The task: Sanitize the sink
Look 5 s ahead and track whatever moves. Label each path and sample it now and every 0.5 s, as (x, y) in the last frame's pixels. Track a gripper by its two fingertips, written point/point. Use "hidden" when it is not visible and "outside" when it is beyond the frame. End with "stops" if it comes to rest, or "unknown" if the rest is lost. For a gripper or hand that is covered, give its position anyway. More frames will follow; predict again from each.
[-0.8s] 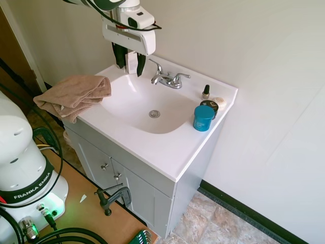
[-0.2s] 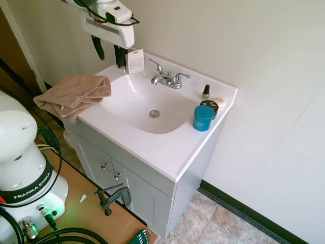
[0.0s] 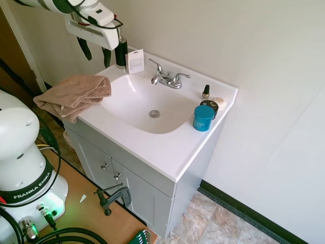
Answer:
brown towel: (74, 95) (74, 95) (74, 95) (75, 96) (77, 97) (86, 99) (99, 99) (112, 102) (123, 111) (143, 119) (152, 119)
gripper: (107, 64)/(91, 57) (88, 80)/(73, 73) (88, 91)/(74, 86) (89, 92)/(75, 86) (87, 92)/(79, 88) (88, 89)/(84, 87) (100, 87)/(100, 87) (119, 106)/(119, 105) (131, 117)/(131, 117) (151, 122)/(151, 122) (159, 116)/(158, 116)

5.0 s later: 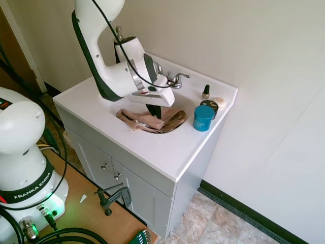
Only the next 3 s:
brown towel: (152, 119) (147, 116) (144, 114) (143, 113) (129, 108) (118, 101) (112, 96)
gripper: (159, 116)/(158, 116) (151, 109)/(150, 109) (143, 103)/(143, 103) (143, 106)/(143, 105) (124, 100)/(124, 100) (116, 93)/(116, 93) (104, 79)/(104, 78)

